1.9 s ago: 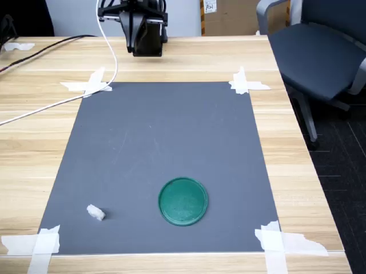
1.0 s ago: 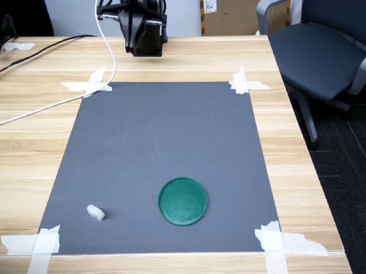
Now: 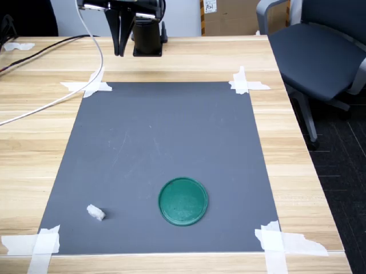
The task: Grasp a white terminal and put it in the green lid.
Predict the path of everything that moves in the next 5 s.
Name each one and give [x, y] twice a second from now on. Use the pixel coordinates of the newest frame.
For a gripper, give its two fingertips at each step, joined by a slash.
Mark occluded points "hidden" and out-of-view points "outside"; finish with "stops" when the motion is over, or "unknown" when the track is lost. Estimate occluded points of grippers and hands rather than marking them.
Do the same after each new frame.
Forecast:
gripper: [120, 56]/[120, 56] [112, 67]/[112, 67] [113, 87]/[110, 87] [123, 105]/[97, 106] [115, 115]/[86, 116] [124, 118]/[97, 126] [89, 145]/[56, 157] [91, 167]/[62, 186] [95, 181]/[68, 201] [100, 189]/[74, 209] [104, 196]/[79, 216]

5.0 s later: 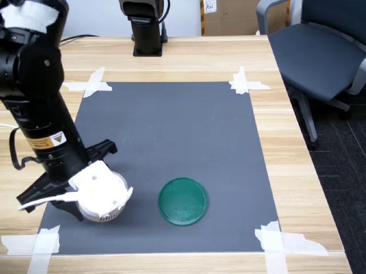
white terminal: hidden hidden hidden hidden [106, 157] [149, 148] [171, 170] [173, 181] [175, 184] [177, 187] [178, 188]
gripper: [104, 196]/[79, 216] [108, 200]/[84, 220] [102, 206]/[95, 212] [97, 203]/[91, 207] [94, 154]/[87, 158] [152, 137]/[146, 141] [167, 170]/[162, 174] [171, 187]/[167, 191] [179, 185]/[174, 190] [185, 176]/[168, 193] [190, 130]/[169, 144]

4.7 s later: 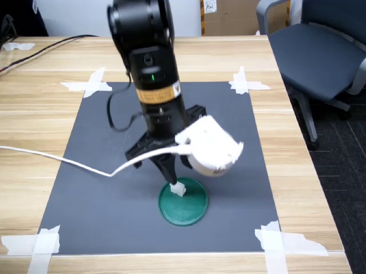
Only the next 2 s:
gripper: [189, 169]/[169, 186] [185, 110]/[168, 119] [177, 50]/[177, 50] [150, 5]/[150, 5] [145, 28]/[145, 28]

